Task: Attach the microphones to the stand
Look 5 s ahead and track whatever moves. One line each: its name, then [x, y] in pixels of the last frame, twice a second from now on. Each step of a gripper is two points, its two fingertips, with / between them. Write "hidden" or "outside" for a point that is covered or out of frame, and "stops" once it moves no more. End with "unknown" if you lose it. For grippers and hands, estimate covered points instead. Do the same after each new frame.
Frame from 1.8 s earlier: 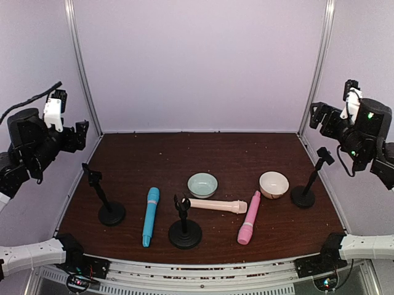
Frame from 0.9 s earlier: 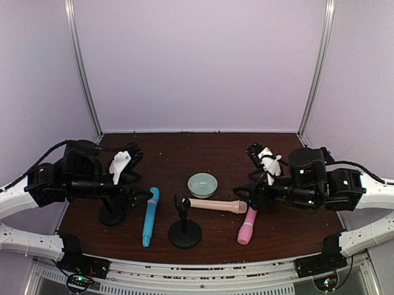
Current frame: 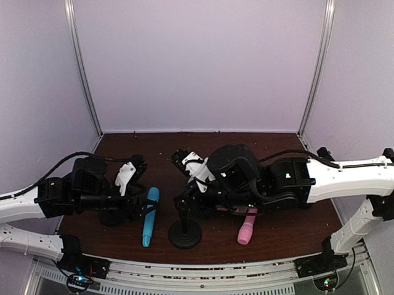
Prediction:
pale peach microphone: [216, 205] [216, 205] [216, 205] [216, 207] [216, 208] [216, 208] [215, 209] [215, 209] [215, 209] [215, 208] [215, 193]
black microphone stand with ring clip: [184, 226] [184, 226] [182, 224] [187, 217] [190, 211] stops
left gripper: [158, 203]/[156, 208] [158, 205]/[156, 210] [157, 209]/[155, 214] [159, 211]/[156, 216] [160, 212]/[157, 217] [161, 208]/[158, 212] [162, 203]/[159, 207] [158, 203]/[156, 207] [159, 205]/[156, 210] [162, 208]/[159, 212] [164, 205]/[161, 209]
right gripper: [174, 199]/[179, 206] [178, 203]/[185, 208] [173, 197]/[179, 203] [179, 192]/[185, 197] [189, 190]/[195, 196] [212, 206]/[220, 217] [235, 222]/[245, 238] [226, 216]/[240, 231] [225, 213]/[238, 228] [228, 211]/[235, 224] [235, 198]/[233, 210]

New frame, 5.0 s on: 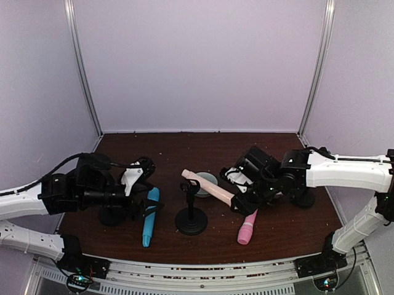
pale peach microphone: [215, 191] [214, 172] [206, 176] [199, 179] [202, 180] [208, 201] [207, 203] [207, 201] [210, 198] [240, 169] [264, 152]
left gripper: [164, 204]/[161, 208] [170, 176]/[166, 181] [181, 169]/[175, 178] [188, 165]/[181, 176] [185, 166]/[179, 179] [183, 200]/[185, 212] [184, 207]/[191, 218] [186, 207]/[195, 218] [187, 209]/[196, 216] [180, 211]/[182, 215] [187, 206]/[193, 209]
right gripper: [236, 196]/[233, 208] [238, 181]/[232, 195] [233, 185]/[225, 199] [229, 187]/[219, 203] [225, 182]/[220, 192] [245, 143]/[242, 158] [238, 168]/[231, 184] [231, 184]/[220, 201] [230, 182]/[221, 197] [264, 157]/[257, 165] [285, 146]/[280, 152]

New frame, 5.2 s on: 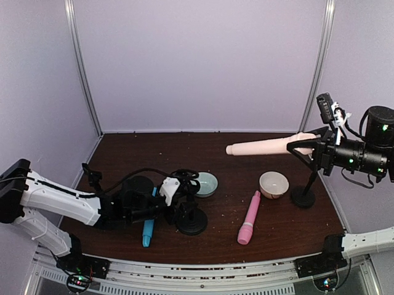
pale peach microphone: [273, 146] [265, 147] [250, 148] [243, 155] [240, 164] [239, 169] [240, 169] [241, 169] [241, 170] [237, 171] [234, 172]
black microphone stand with ring clip: [191, 211] [187, 212] [173, 206] [173, 206] [173, 206] [175, 207] [181, 210] [183, 211] stops
left gripper: [190, 204]/[196, 207] [183, 199]/[191, 202] [170, 192]/[177, 195] [165, 207]/[170, 210] [168, 203]/[174, 206] [172, 196]/[178, 199] [179, 198]/[185, 201] [180, 200]/[186, 203] [180, 202]/[185, 204] [183, 200]/[190, 203] [181, 197]/[188, 200]
right gripper: [292, 142]/[288, 147] [280, 143]/[275, 147] [261, 143]/[255, 147] [256, 149]/[250, 154] [253, 157]/[247, 162] [253, 161]/[247, 167] [253, 161]/[247, 167] [255, 162]/[248, 168] [255, 162]/[249, 168] [252, 163]/[246, 169] [250, 163]/[244, 169]

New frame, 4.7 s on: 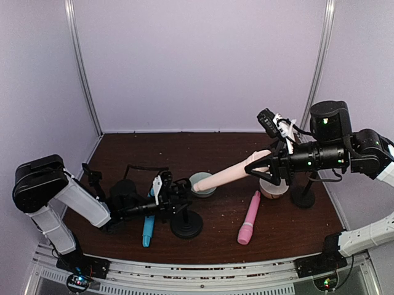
pale peach microphone: [235, 172] [234, 173] [234, 173] [238, 171] [240, 169] [236, 169] [227, 171] [222, 171] [212, 172] [201, 172] [194, 172]
left gripper: [184, 199]/[191, 202] [179, 196]/[186, 199] [177, 193]/[183, 196] [182, 194]/[189, 197] [185, 194]/[193, 197] [184, 192]/[192, 195] [183, 191]/[190, 194] [184, 191]/[191, 194] [184, 191]/[191, 194] [183, 189]/[190, 192] [181, 188]/[189, 190]
right gripper: [251, 163]/[245, 169] [250, 163]/[244, 169] [250, 164]/[244, 170] [255, 162]/[249, 168] [258, 160]/[252, 166] [254, 160]/[248, 166] [243, 163]/[237, 169] [236, 165]/[230, 171] [226, 165]/[220, 171] [216, 164]/[209, 170] [207, 163]/[201, 169]

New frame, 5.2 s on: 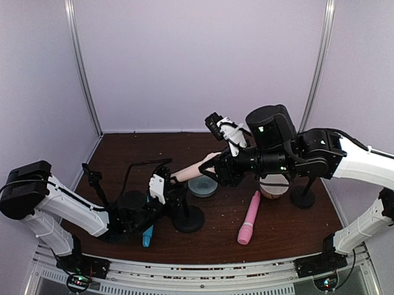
pale peach microphone: [191, 171] [187, 176] [181, 176] [181, 181] [180, 185] [180, 162] [177, 117] [180, 127] [175, 132] stops
black microphone stand with ring clip: [186, 208] [186, 208] [186, 208] [187, 210] [188, 212] [177, 190] [174, 151] [177, 157] [176, 160] stops
left gripper: [180, 187]/[188, 190] [180, 188]/[188, 191] [180, 188]/[188, 191] [182, 192]/[190, 195] [184, 197]/[191, 200] [177, 171]/[184, 174] [173, 129]/[180, 131] [175, 137]/[182, 139] [172, 143]/[178, 145] [151, 136]/[155, 137] [120, 148]/[123, 150]
right gripper: [205, 163]/[199, 168] [203, 172]/[196, 179] [194, 174]/[188, 181] [196, 181]/[190, 189] [198, 189]/[193, 197] [230, 211]/[233, 214] [237, 208]/[240, 212] [242, 209]/[246, 213] [240, 211]/[244, 215] [233, 212]/[236, 216] [225, 214]/[228, 218]

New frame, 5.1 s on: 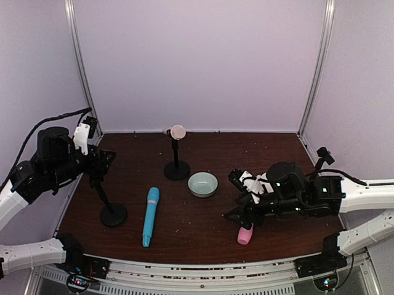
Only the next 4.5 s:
black microphone stand with spring clamp: [106, 202] [106, 202] [106, 202] [103, 202] [108, 203] [108, 203] [108, 203] [115, 198] [142, 180] [190, 187]
left gripper: [113, 152]/[116, 154] [102, 165]/[106, 168] [102, 162]/[106, 165] [93, 162]/[97, 167] [88, 164]/[93, 169] [99, 183]/[104, 188] [100, 183]/[107, 187] [102, 172]/[109, 175] [130, 155]/[136, 159] [186, 168]/[193, 173]
right gripper: [223, 214]/[227, 219] [221, 217]/[224, 221] [219, 216]/[222, 220] [219, 216]/[222, 221] [217, 218]/[220, 222] [216, 219]/[219, 223] [215, 222]/[218, 226] [216, 222]/[219, 226] [219, 221]/[222, 225] [234, 215]/[237, 219]

